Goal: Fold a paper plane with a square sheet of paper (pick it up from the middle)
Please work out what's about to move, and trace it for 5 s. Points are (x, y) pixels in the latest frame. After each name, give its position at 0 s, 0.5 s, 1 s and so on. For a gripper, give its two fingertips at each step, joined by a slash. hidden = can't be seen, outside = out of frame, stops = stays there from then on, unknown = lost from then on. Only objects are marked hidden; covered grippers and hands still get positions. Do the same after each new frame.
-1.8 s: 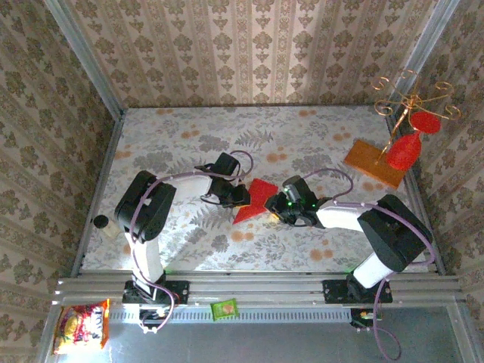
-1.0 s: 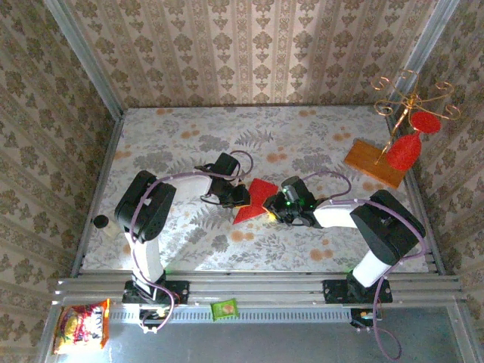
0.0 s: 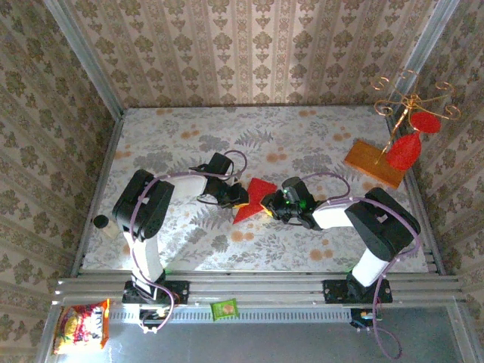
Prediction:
red folded paper: (255, 197) (255, 193) (254, 189) (255, 188) (255, 187) (255, 187) (258, 188) (260, 192) stops
robot's left gripper: (245, 204)/(248, 203) (244, 203)/(249, 201) (237, 196)/(256, 202) (239, 202)/(254, 214) (248, 201)/(256, 210) (248, 202)/(253, 208) (249, 203)/(252, 206) stops
robot's right gripper: (262, 202)/(265, 206) (263, 204)/(264, 205) (260, 195)/(261, 195) (260, 194)/(260, 194) (261, 193)/(261, 193) (260, 193)/(261, 194) (260, 190)/(264, 197) (278, 183)/(286, 195) (280, 188)/(292, 200) (269, 188)/(284, 195) (259, 195)/(276, 199)

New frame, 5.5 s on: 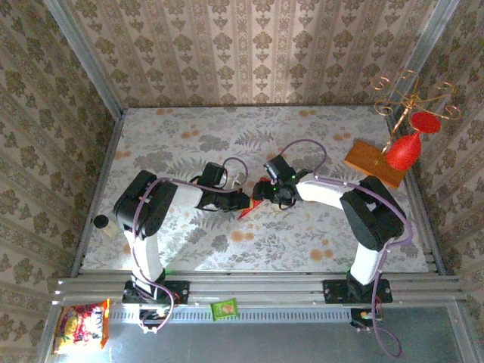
robot's left gripper: (252, 206)/(253, 206) (252, 206)/(254, 205) (245, 206)/(250, 205) (243, 211)/(247, 210) (243, 210)/(247, 210) (243, 205)/(248, 205) (243, 209)/(246, 209) (243, 208)/(247, 208) (242, 208)/(249, 208) (241, 211)/(246, 211) (242, 211)/(244, 211)

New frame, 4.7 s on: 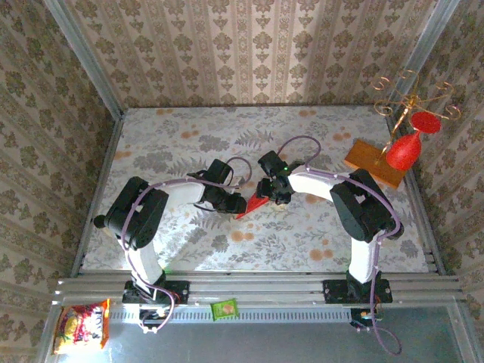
robot's right gripper: (263, 195)/(278, 198) (262, 194)/(278, 197) (263, 197)/(276, 200) (251, 193)/(257, 195) (257, 191)/(262, 193) (260, 192)/(265, 194) (263, 195)/(267, 196) (264, 196)/(268, 198) (260, 196)/(264, 197) (256, 199)/(259, 200) (254, 198)/(257, 199)

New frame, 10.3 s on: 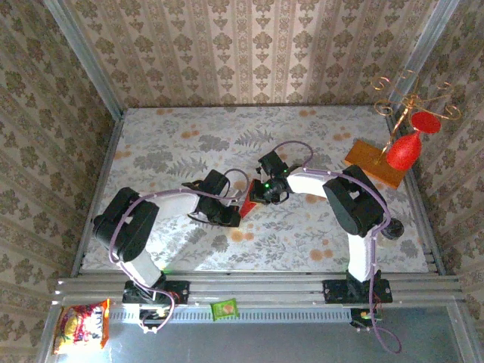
robot's left gripper: (239, 225)/(239, 225) (235, 206)/(237, 206) (239, 208)/(245, 207) (240, 213)/(245, 213) (240, 218)/(243, 218) (240, 218)/(243, 218) (238, 217)/(243, 217) (241, 219)/(244, 219) (240, 219)/(244, 219) (242, 220)/(244, 220) (244, 221)/(245, 221)
robot's right gripper: (253, 199)/(254, 200) (251, 189)/(257, 190) (254, 192)/(260, 193) stops

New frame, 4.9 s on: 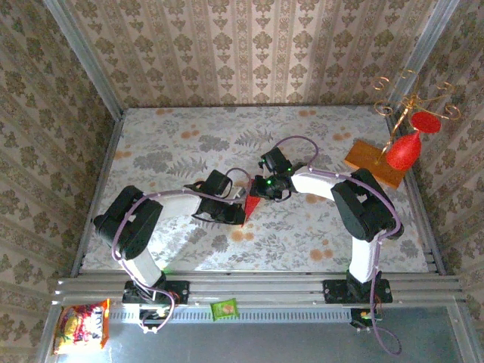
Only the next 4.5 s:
robot's right gripper: (253, 193)/(257, 194) (253, 194)/(257, 195) (253, 196)/(257, 197) (252, 200)/(255, 201) (250, 198)/(254, 199) (251, 206)/(254, 206) (248, 209)/(251, 209) stops

